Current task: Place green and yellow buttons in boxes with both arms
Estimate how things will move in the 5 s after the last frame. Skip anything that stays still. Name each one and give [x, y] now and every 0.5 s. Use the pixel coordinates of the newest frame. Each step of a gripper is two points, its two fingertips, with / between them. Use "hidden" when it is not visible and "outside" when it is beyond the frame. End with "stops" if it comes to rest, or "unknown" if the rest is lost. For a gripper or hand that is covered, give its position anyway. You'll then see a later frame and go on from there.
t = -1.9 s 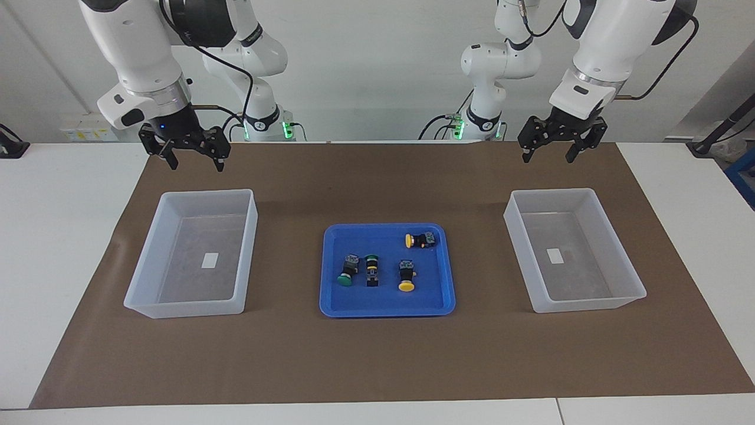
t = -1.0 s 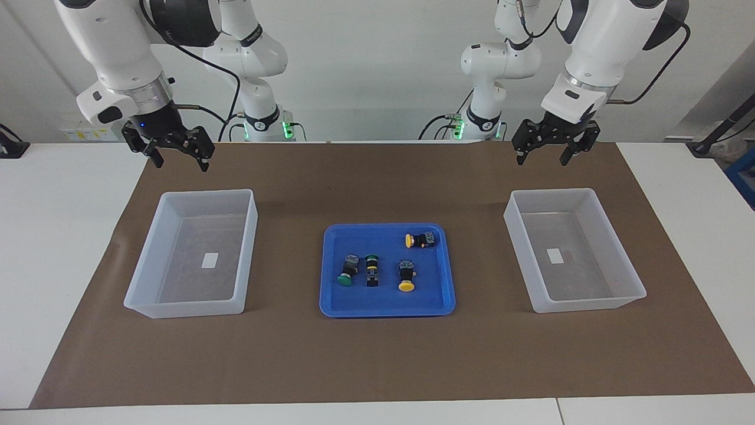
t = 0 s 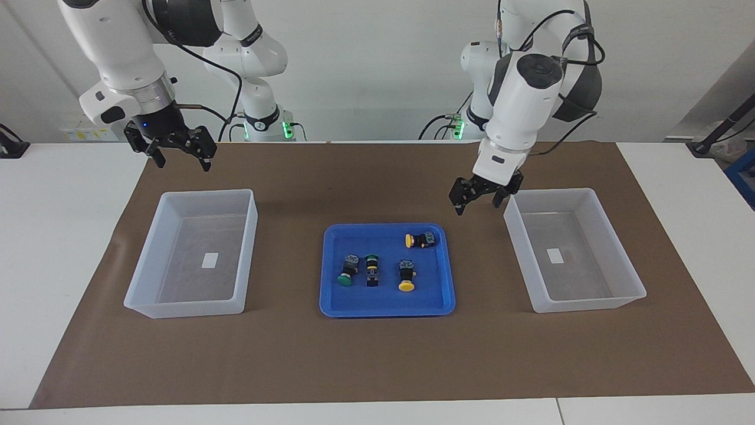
yellow push button: [406, 276] [406, 276] [406, 276] [406, 276] [406, 276] [406, 276] [408, 276] [417, 279] [454, 276] [517, 264] [566, 259]
robot's left gripper: [447, 223]/[480, 217] [421, 245]/[453, 240] [398, 263]/[430, 260] [396, 273]/[426, 270] [392, 273]/[418, 271] [398, 273]/[412, 272] [398, 274]/[412, 273] [407, 273]/[422, 271] [460, 265]/[476, 262] [542, 253]/[558, 252] [561, 251]/[578, 251]
robot's right gripper: [163, 164]/[206, 168] [163, 164]/[206, 168] [164, 165]/[207, 169] [166, 167]/[208, 170] [166, 167]/[209, 170] [167, 166]/[209, 170] [165, 170]/[207, 173] [195, 190]/[237, 191] [260, 225]/[299, 225] [303, 242]/[340, 241] [324, 259]/[358, 258]

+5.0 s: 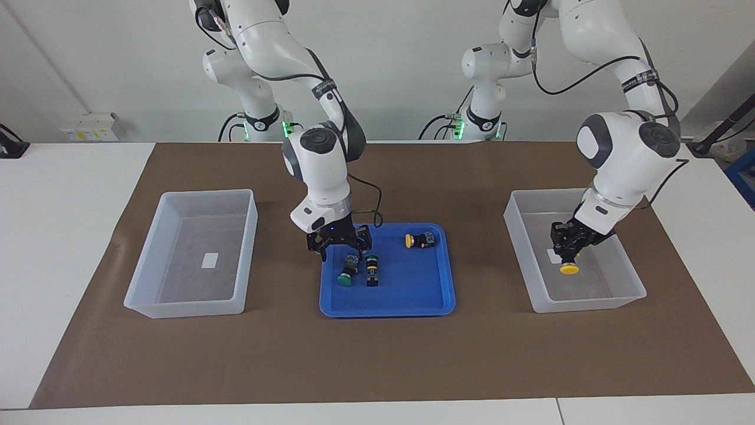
yellow push button: [567, 259] [559, 259] [550, 264] stops
green push button: [348, 270] [348, 270] [348, 270] [331, 266] [269, 253] [215, 244] [185, 240] [193, 244] stops
robot's left gripper: [561, 251]/[577, 251] [550, 252]/[565, 251] [545, 254]/[563, 254] [541, 235]/[571, 232] [472, 235]/[496, 222] [441, 240]/[455, 221] [421, 239]/[430, 219] [412, 249]/[420, 230] [414, 255]/[420, 236] [414, 257]/[419, 243] [416, 258]/[419, 249]
robot's right gripper: [324, 259]/[359, 259] [337, 265]/[364, 265] [344, 266]/[358, 267] [331, 260]/[346, 261] [256, 243]/[273, 244] [184, 231]/[202, 230] [182, 234]/[198, 232] [189, 239]/[204, 237] [184, 239]/[204, 237] [168, 236]/[203, 233] [151, 226]/[192, 222]

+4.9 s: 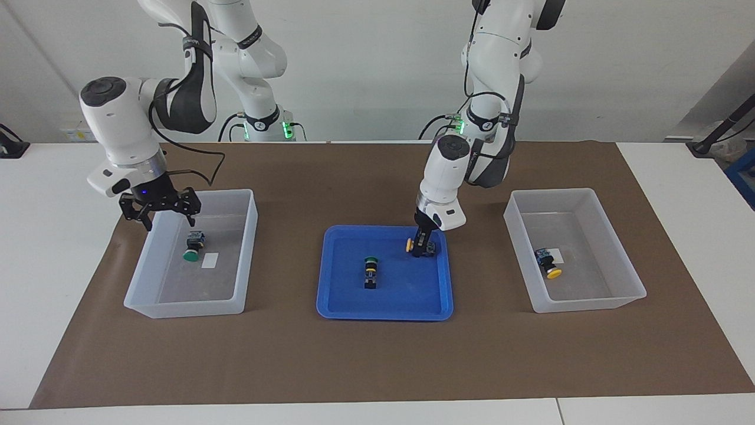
yellow push button: [421, 247] [420, 249] [453, 249] [551, 249] [596, 250] [597, 256] [588, 265] [575, 272] stops
green push button: [370, 273] [370, 273] [370, 273] [370, 273] [370, 273] [365, 273] [355, 272] [302, 251] [233, 234] [207, 234] [210, 241]
robot's left gripper: [416, 258]/[419, 248] [419, 260]/[422, 250] [489, 253]/[494, 241] [542, 253]/[552, 245] [585, 248]/[600, 246] [594, 252]/[610, 252] [582, 261]/[597, 261] [574, 262]/[602, 262] [576, 230]/[608, 231] [562, 191]/[598, 193] [543, 184]/[578, 187]
robot's right gripper: [150, 226]/[191, 222] [191, 227]/[232, 226] [261, 245]/[301, 244] [311, 265]/[349, 263] [342, 275]/[377, 272] [346, 282]/[377, 279] [353, 285]/[365, 284] [298, 260]/[311, 261] [221, 239]/[234, 239] [203, 243]/[216, 241] [205, 249]/[217, 248]

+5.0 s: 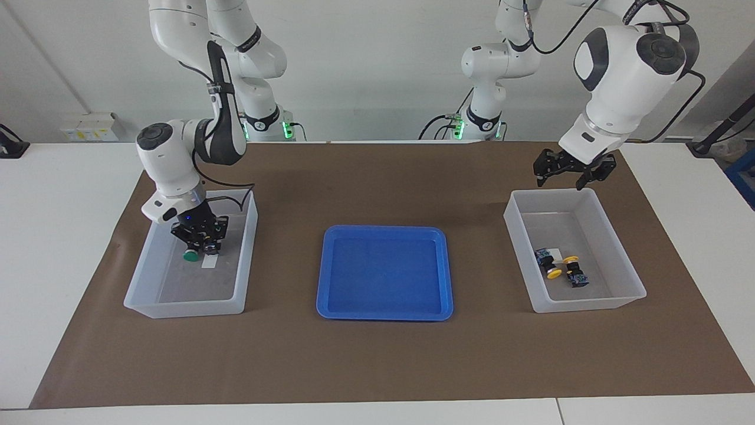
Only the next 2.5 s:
robot's right gripper: [206, 249]/[217, 248] [212, 250]/[224, 248] [205, 250]/[222, 247] [179, 238]/[215, 235] [175, 212]/[215, 213] [172, 179]/[214, 180]

